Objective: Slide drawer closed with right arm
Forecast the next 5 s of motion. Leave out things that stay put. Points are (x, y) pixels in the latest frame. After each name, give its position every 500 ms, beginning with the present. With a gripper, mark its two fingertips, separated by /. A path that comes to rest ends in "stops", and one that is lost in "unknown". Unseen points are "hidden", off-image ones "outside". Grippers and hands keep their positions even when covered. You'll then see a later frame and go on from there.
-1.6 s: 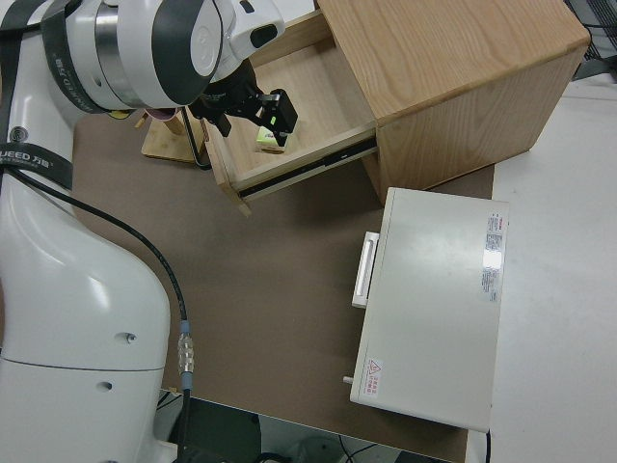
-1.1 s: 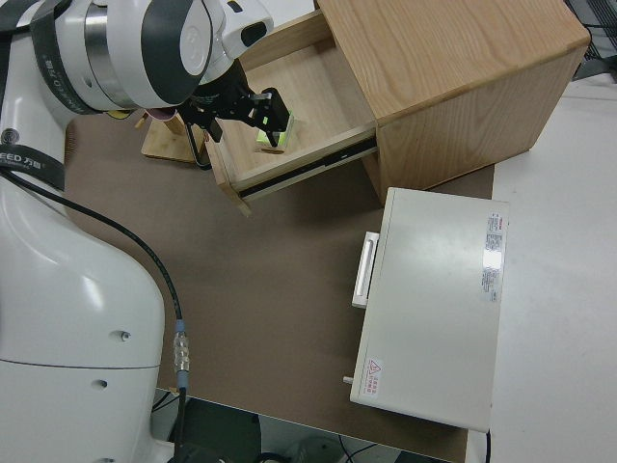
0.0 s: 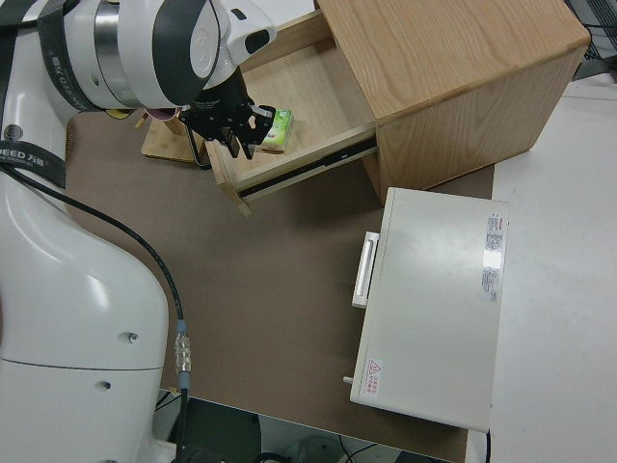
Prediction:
wooden drawer with black handle: (280, 110) (280, 110) (280, 110) (280, 110) (280, 110) (280, 110) (280, 110) (280, 110) (292, 105) (311, 97) (329, 90)
green tissue pack: (275, 130) (275, 130) (275, 130) (275, 130) (275, 130) (275, 130) (275, 130) (275, 130) (287, 125) (306, 118) (324, 110)
black robot gripper: (235, 156)/(249, 158) (195, 152)/(205, 154) (155, 147)/(160, 149) (140, 146)/(144, 146) (142, 146)/(146, 145) (150, 146)/(155, 144) (165, 148)/(170, 146) (181, 149)/(186, 147) (199, 146)/(204, 144) (218, 141)/(223, 140) (237, 137)/(242, 135)

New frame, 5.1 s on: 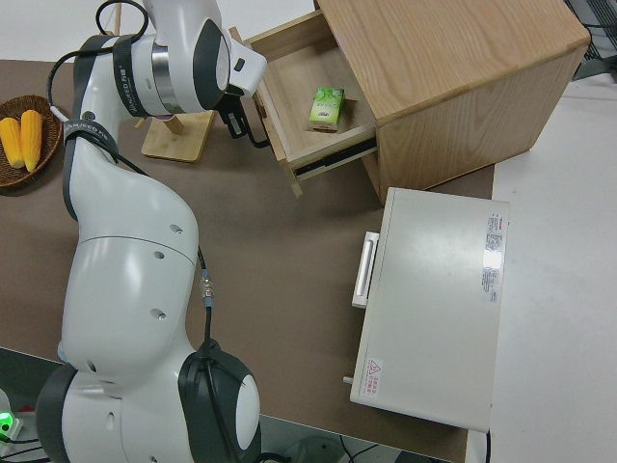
wooden drawer with black handle: (332, 89) (347, 82) (363, 76) (381, 68) (403, 60) (415, 55) stops
green tissue pack: (327, 109) (342, 103) (357, 97) (367, 94) hidden hidden hidden hidden hidden hidden hidden
black robot gripper: (240, 136)/(245, 134) (257, 135)/(262, 133) (274, 133)/(280, 131) (296, 131)/(301, 129) (326, 127)/(332, 125) (343, 125)/(349, 123) (330, 123)/(336, 120) (296, 118)/(301, 115) (263, 122)/(268, 120) (232, 139)/(237, 140) (223, 149)/(237, 152)

